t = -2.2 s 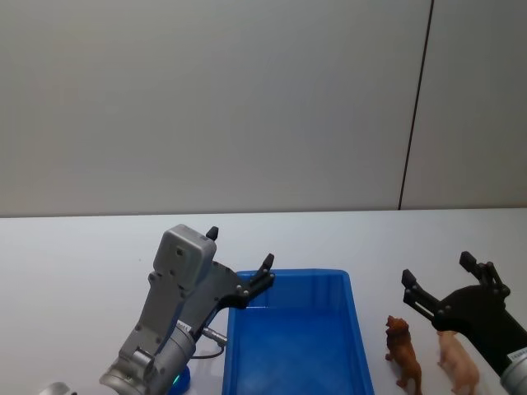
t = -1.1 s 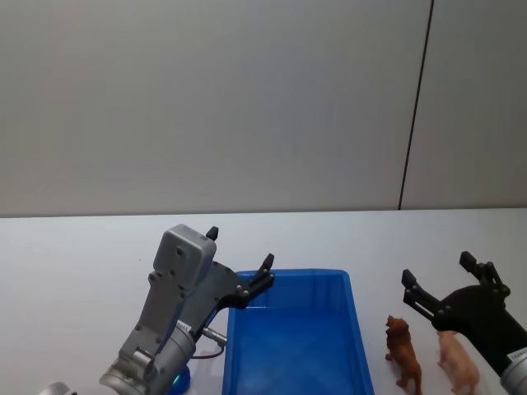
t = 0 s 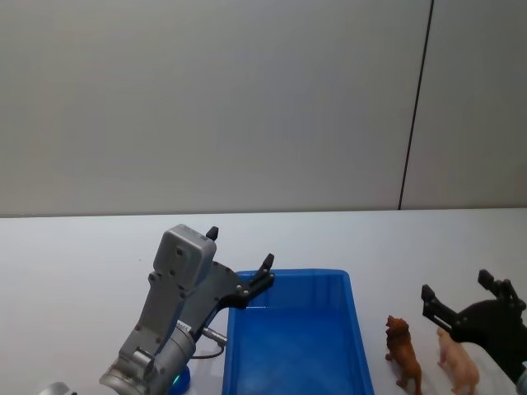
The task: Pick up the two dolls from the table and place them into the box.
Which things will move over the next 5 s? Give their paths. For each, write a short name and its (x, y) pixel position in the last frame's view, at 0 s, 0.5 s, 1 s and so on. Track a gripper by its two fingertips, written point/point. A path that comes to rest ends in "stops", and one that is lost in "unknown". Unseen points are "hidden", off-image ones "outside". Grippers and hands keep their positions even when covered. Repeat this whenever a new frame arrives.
pink toy pig: (458, 360) (458, 360) (458, 360) (458, 358) (459, 355) (446, 318) (402, 292) (345, 314) (306, 345) (286, 359) (286, 359)
right gripper: (425, 286)/(483, 271) (436, 319)/(492, 305) (441, 347)/(497, 333) (447, 356)/(489, 345) (452, 360)/(477, 354) (439, 326)/(464, 318) (397, 302)/(421, 291) (348, 304)/(375, 287) (330, 309)/(366, 287) (335, 309)/(383, 285) (370, 314)/(423, 295)

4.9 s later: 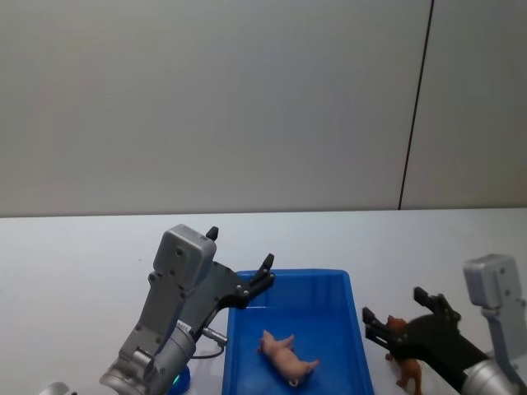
pink toy pig: (286, 359) (286, 359) (286, 359) (286, 359) (286, 359) (286, 359) (284, 359) (276, 361) stops
brown toy lion: (403, 353) (403, 353) (403, 353) (405, 349) (404, 338) (387, 298) (341, 277) (293, 326) (281, 328) stops
left gripper: (215, 228)/(271, 255) (215, 228)/(271, 255) (215, 228)/(271, 255) (215, 228)/(271, 255) (215, 228)/(271, 255) (215, 228)/(271, 255) (215, 228)/(271, 255) (215, 228)/(271, 255) (215, 228)/(271, 255) (213, 229)/(269, 256) (194, 244)/(251, 270)
right gripper: (366, 309)/(417, 289) (390, 337)/(445, 318) (390, 360)/(441, 344) (396, 361)/(430, 349) (399, 354)/(419, 345) (382, 314)/(402, 305) (342, 281)/(364, 269) (317, 273)/(354, 253) (330, 272)/(380, 249) (361, 280)/(414, 261) (372, 284)/(426, 266)

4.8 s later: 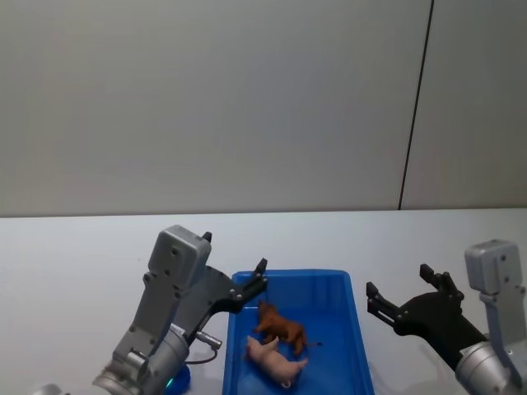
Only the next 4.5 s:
pink toy pig: (275, 361) (275, 361) (275, 361) (275, 361) (275, 361) (275, 361) (275, 361) (275, 361) (273, 363) (267, 369)
round blue toy: (172, 374) (172, 374) (172, 374) (171, 374) (170, 374) (170, 365) (187, 316) (228, 284) (279, 289) (297, 367)
left gripper: (208, 233)/(264, 259) (173, 260)/(231, 286) (146, 303)/(206, 326) (152, 325)/(196, 341) (159, 346)/(185, 356) (169, 342)/(184, 348) (186, 296)/(200, 302) (228, 263)/(241, 271) (275, 241)/(299, 260) (287, 228)/(329, 261)

